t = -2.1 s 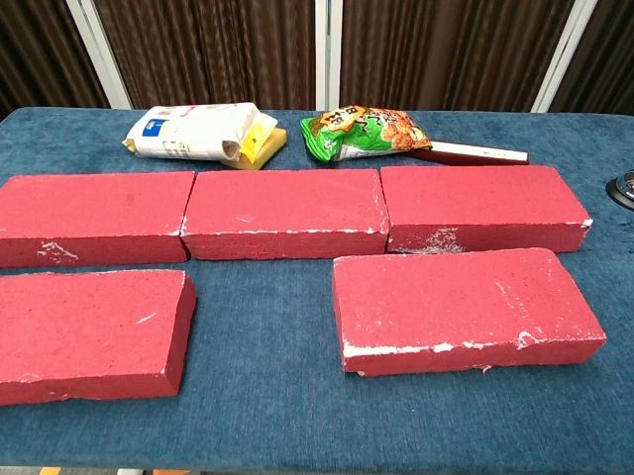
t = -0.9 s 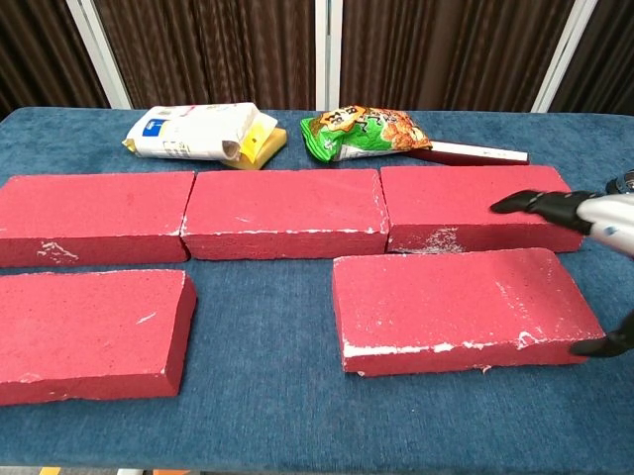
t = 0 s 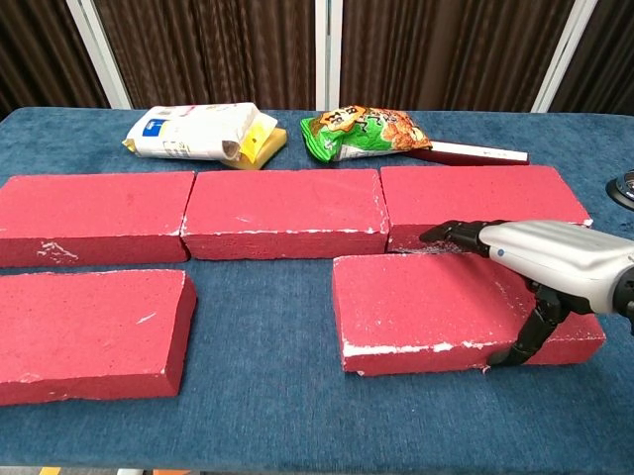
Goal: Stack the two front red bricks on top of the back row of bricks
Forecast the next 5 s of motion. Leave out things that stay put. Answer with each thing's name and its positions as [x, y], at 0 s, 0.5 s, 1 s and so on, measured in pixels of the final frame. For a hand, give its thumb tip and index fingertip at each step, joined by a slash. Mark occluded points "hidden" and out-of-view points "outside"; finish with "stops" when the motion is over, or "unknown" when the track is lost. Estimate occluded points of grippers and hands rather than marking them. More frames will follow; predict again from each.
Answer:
red brick with chipped white edge: [464, 311] [462, 311] [463, 306] [445, 243] [403, 167] [368, 166] [366, 177] [365, 181] stops
right robot hand: [488, 362]/[420, 237] [480, 375]/[410, 248] [474, 357]/[414, 229] [458, 296]/[404, 160] [412, 209]/[366, 89] [373, 198]/[328, 104] [370, 211]/[329, 116] [369, 215]/[328, 120] [367, 216]/[327, 121] stops

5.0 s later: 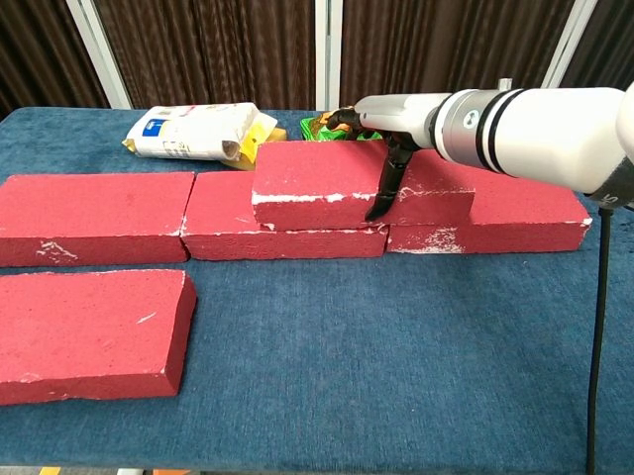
right robot hand: [367, 219]/[327, 126] [366, 218]/[325, 125] [365, 218]/[325, 126] [367, 220]/[328, 129] [366, 220]/[328, 128] [364, 222]/[324, 130] [356, 197]/[317, 95] [417, 97]/[411, 0] [483, 71]/[496, 0] [499, 70]/[520, 0] [498, 79]/[520, 0]
left robot hand: outside outside outside outside outside outside outside outside [1, 358]/[25, 222] [7, 385]/[84, 245] [17, 393]/[94, 259]

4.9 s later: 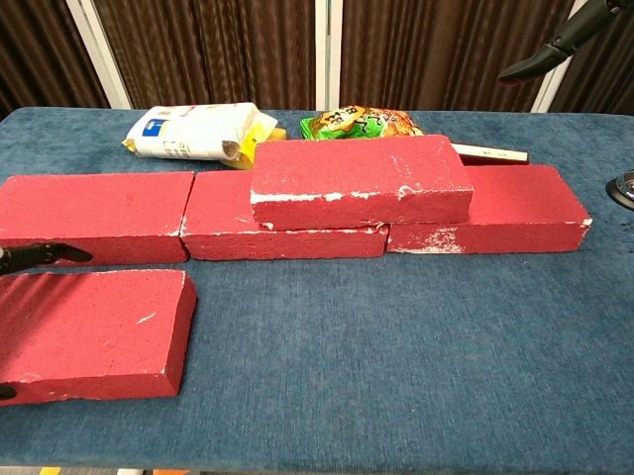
red brick with small white scratch: [83, 336] [83, 335] [83, 333] [84, 330] [77, 305] [60, 216] [84, 180] [117, 179] [125, 187] [131, 189] [134, 187]
right robot hand: [498, 78]/[520, 0] [497, 82]/[520, 0] [497, 84]/[521, 0] [498, 86]/[527, 0] [504, 83]/[535, 0] [518, 71]/[550, 0] [528, 67]/[560, 0] [530, 70]/[564, 0] [537, 71]/[572, 0] [539, 78]/[575, 0] [537, 80]/[575, 0]
left robot hand: [16, 393]/[92, 257] [24, 396]/[99, 266] [24, 392]/[99, 265] [25, 389]/[100, 259] [12, 366]/[88, 228] [2, 262]/[64, 144] [43, 216]/[106, 119] [96, 209]/[152, 123] [113, 216]/[163, 132] [120, 218]/[169, 136] [125, 215]/[172, 132]

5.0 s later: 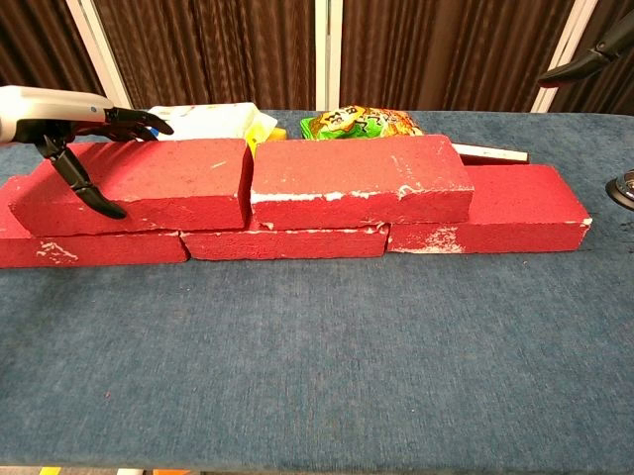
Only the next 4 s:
right robot hand: [537, 80]/[575, 0] [541, 84]/[577, 0] [542, 87]/[578, 1] [542, 90]/[578, 5] [541, 92]/[576, 7] [541, 91]/[576, 7] [545, 85]/[581, 1] [586, 85]/[624, 0] outside
left robot hand: [125, 215]/[172, 132] [129, 214]/[178, 132] [131, 216]/[179, 135] [135, 216]/[181, 135] [136, 218]/[184, 137] [135, 218]/[185, 136] [127, 210]/[179, 124] [84, 147]/[127, 38] outside

